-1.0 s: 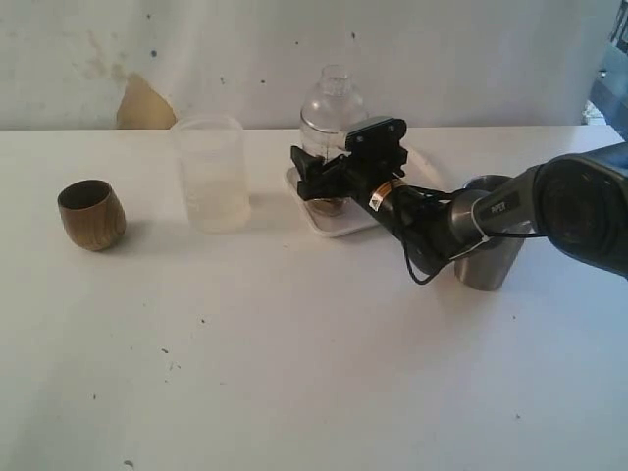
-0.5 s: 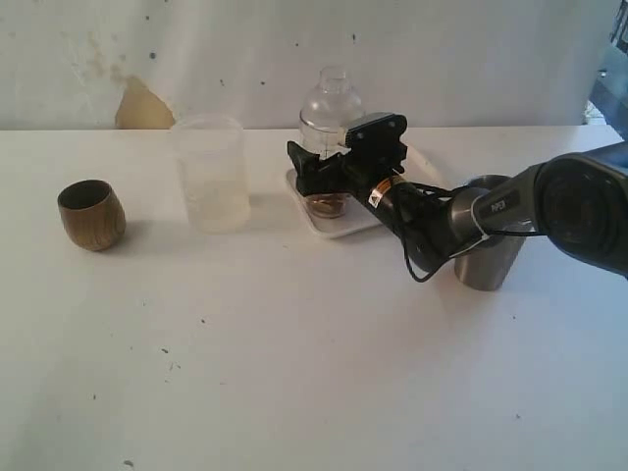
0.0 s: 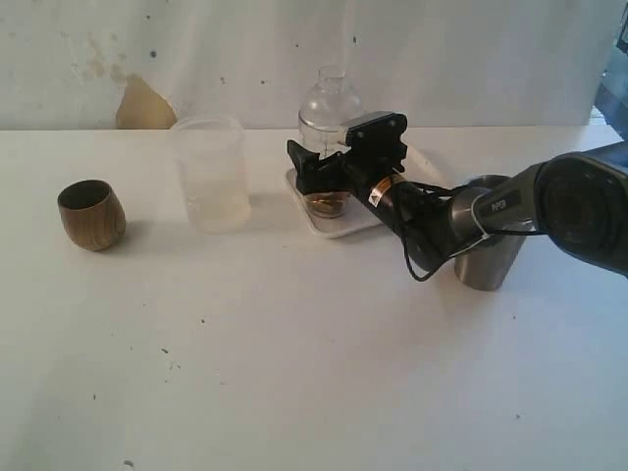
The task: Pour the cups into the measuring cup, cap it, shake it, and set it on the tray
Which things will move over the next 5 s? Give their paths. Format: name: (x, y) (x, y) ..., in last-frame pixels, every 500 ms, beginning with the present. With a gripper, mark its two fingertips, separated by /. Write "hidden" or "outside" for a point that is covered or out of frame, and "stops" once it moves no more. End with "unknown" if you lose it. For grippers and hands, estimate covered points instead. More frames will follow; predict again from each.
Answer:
robot's right gripper: (292, 146)/(345, 129) (295, 141)/(351, 123) (308, 138)/(366, 120) (308, 144)/(366, 125) (307, 140)/(366, 120) (322, 130)/(386, 109) (349, 97)/(421, 77) (458, 88)/(459, 88) (580, 146)/(580, 146) outside outside

